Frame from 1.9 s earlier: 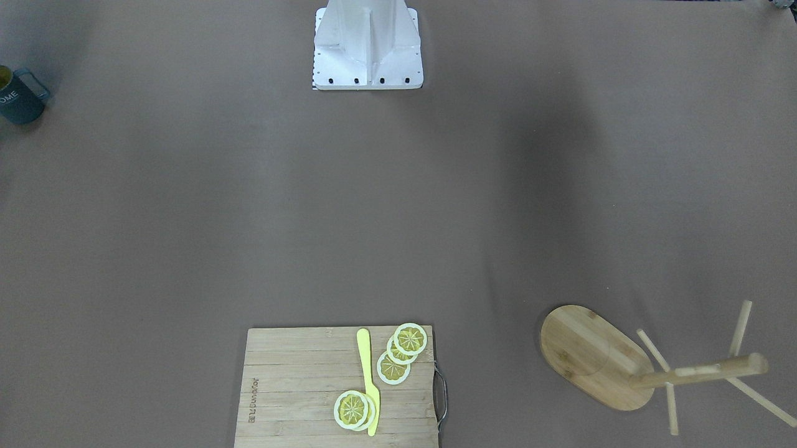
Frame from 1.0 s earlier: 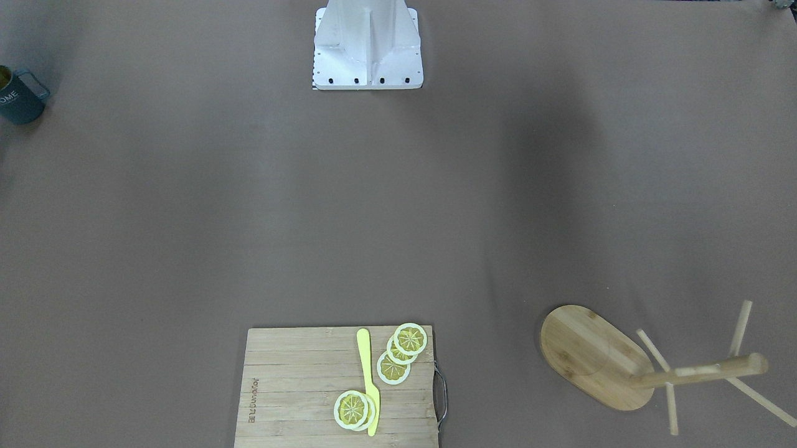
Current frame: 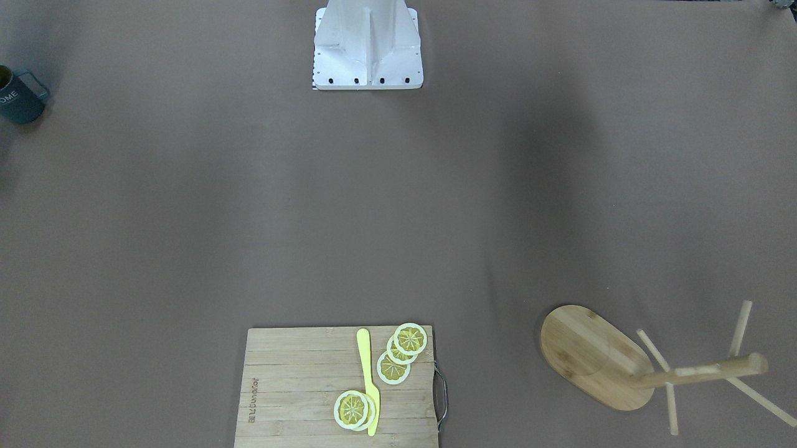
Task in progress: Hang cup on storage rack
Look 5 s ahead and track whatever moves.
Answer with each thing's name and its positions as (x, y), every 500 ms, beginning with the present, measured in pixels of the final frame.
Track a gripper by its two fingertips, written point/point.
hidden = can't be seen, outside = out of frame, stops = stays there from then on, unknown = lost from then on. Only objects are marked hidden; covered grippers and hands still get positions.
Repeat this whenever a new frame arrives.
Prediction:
blue mug with yellow interior: (17, 96) (17, 96) (19, 98) (21, 100) (20, 114) (13, 138) (7, 162) (5, 182) (56, 192) (174, 190) (275, 187)
robot's right gripper: outside outside outside outside outside outside outside outside (10, 180)/(7, 180) (151, 186)/(148, 186) (265, 167)/(263, 166)

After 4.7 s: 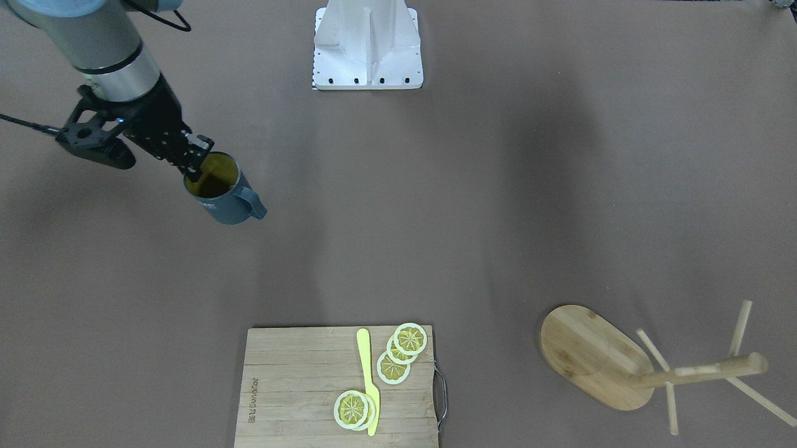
blue mug with yellow interior: (223, 188) (303, 186) (351, 193) (379, 205) (386, 208) stops
robot's left gripper: outside outside outside outside outside outside outside/(792, 136) (740, 192)/(691, 156) (635, 218)/(590, 182) (560, 228)/(519, 193) (514, 244)/(478, 212)
robot's right gripper: (196, 177)/(194, 176) (295, 167)/(292, 167) (350, 187)/(348, 185) (372, 191)/(370, 190) (375, 195)/(363, 187) (378, 193)/(340, 174) (300, 198)/(255, 180) (198, 217)/(146, 204) (61, 221)/outside outside outside

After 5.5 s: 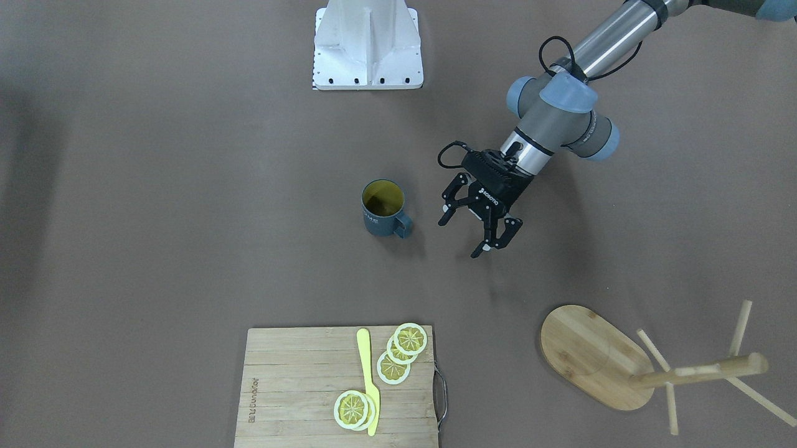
robot's left gripper: (472, 256)/(442, 226) (448, 240)/(421, 211) (438, 240)/(411, 210) (436, 241)/(411, 211) (433, 244)/(412, 219) (424, 244)/(407, 224) (420, 242)/(404, 224) (414, 239)/(402, 225) (410, 237)/(400, 225) stops

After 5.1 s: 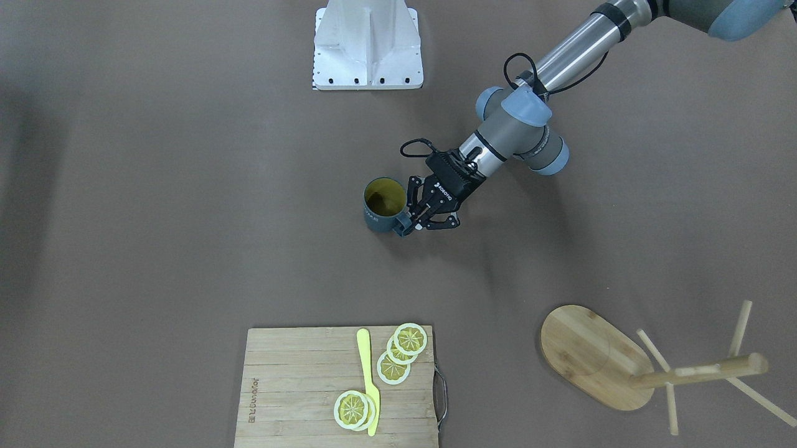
blue mug with yellow interior: (386, 205) (377, 199) (366, 187) (365, 183) (395, 204) (425, 225) (490, 287) (548, 339) (580, 359) (608, 375) (624, 371)
robot's left gripper: (405, 234)/(402, 230) (396, 227)/(395, 225) (385, 214)/(383, 213) (375, 199)/(373, 197) (369, 187)/(368, 186) (396, 214)/(396, 214) (452, 280)/(454, 281) (512, 331)/(514, 332) (545, 358)/(548, 359) (558, 353)/(560, 354) (572, 341)/(574, 342)

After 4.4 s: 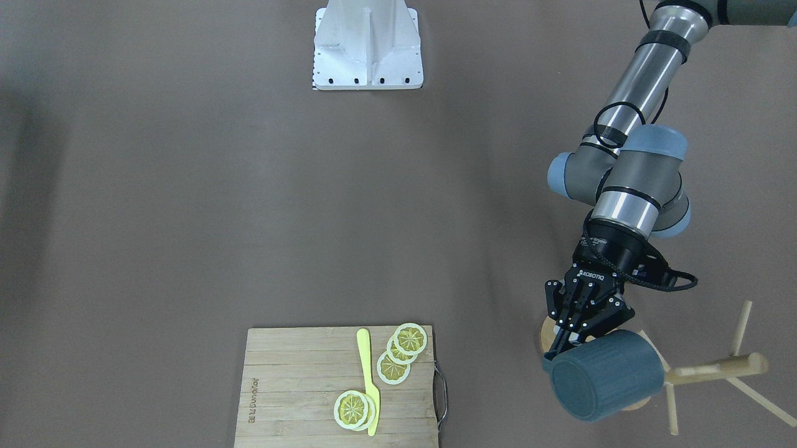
blue mug with yellow interior: (605, 376) (621, 372) (637, 368) (656, 371) (666, 375) (670, 377) (671, 378) (672, 375) (674, 371) stops
robot's left gripper: (557, 357)/(559, 358) (568, 340)/(571, 341) (587, 345)/(589, 346) (607, 355)/(609, 356) (618, 361)/(621, 362) (621, 362)/(623, 363) (622, 362)/(624, 363) (625, 355)/(627, 356) stops

